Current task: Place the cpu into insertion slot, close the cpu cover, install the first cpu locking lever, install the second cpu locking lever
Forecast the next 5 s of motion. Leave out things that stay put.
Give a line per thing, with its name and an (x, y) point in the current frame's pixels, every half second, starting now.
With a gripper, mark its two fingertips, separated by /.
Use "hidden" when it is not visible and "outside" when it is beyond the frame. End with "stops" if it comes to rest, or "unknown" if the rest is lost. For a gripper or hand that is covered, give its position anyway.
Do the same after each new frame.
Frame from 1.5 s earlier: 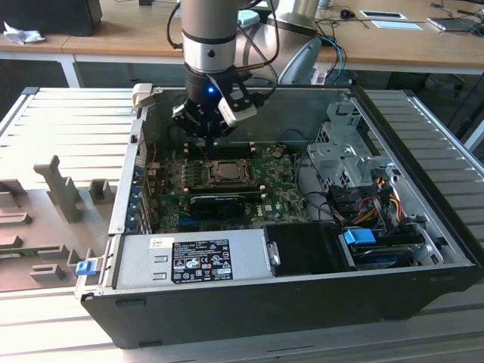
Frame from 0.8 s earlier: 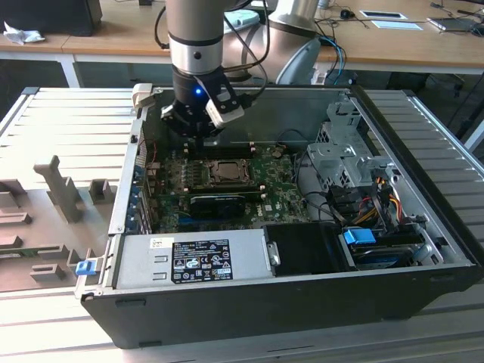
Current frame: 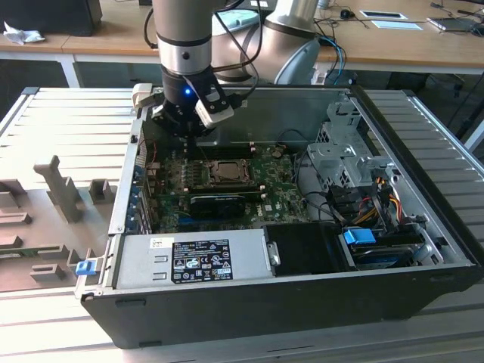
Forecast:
metal cpu locking lever: (204, 154) (210, 154) (216, 154) (223, 154) stops
gripper: (191, 158)/(191, 158) (189, 155)/(189, 155) (189, 151)/(188, 151) (202, 148)/(201, 148) (216, 150)/(215, 150) (218, 154)/(217, 154) (218, 155)/(218, 155) (223, 155)/(223, 155) (225, 156)/(225, 156) (227, 155)/(227, 155) (230, 155)/(230, 155)

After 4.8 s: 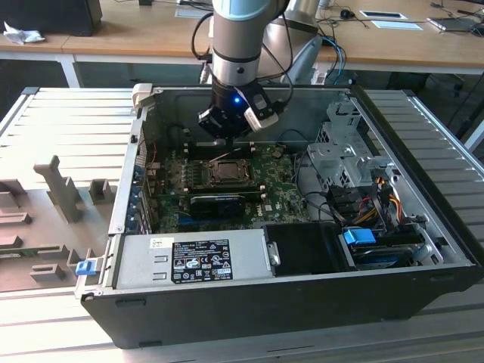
gripper: (229, 155)/(229, 155) (231, 156)/(231, 156) (234, 157)/(234, 157) (234, 159)/(234, 159) (235, 161)/(235, 161) stops

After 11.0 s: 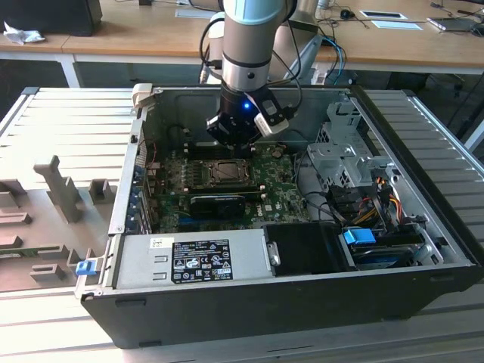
gripper: (237, 162)/(237, 162) (237, 157)/(237, 158) (238, 153)/(237, 153) (238, 156)/(238, 156) (239, 159)/(238, 159) (239, 160)/(239, 160) (240, 167)/(240, 167) (241, 173)/(241, 173) (242, 177)/(241, 177) (242, 180)/(242, 180) (242, 183)/(242, 184)

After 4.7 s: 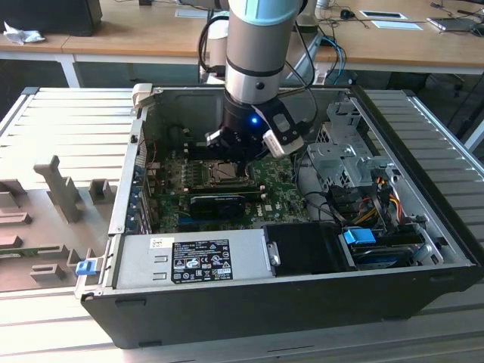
gripper: (242, 182)/(242, 182) (242, 183)/(242, 183) (238, 181)/(238, 181) (233, 182)/(233, 182) (232, 182)/(232, 182) (226, 181)/(226, 181) (220, 182)/(220, 182) (220, 183)/(219, 183) (220, 185)/(219, 185) (217, 187)/(217, 187) (215, 188)/(215, 188)

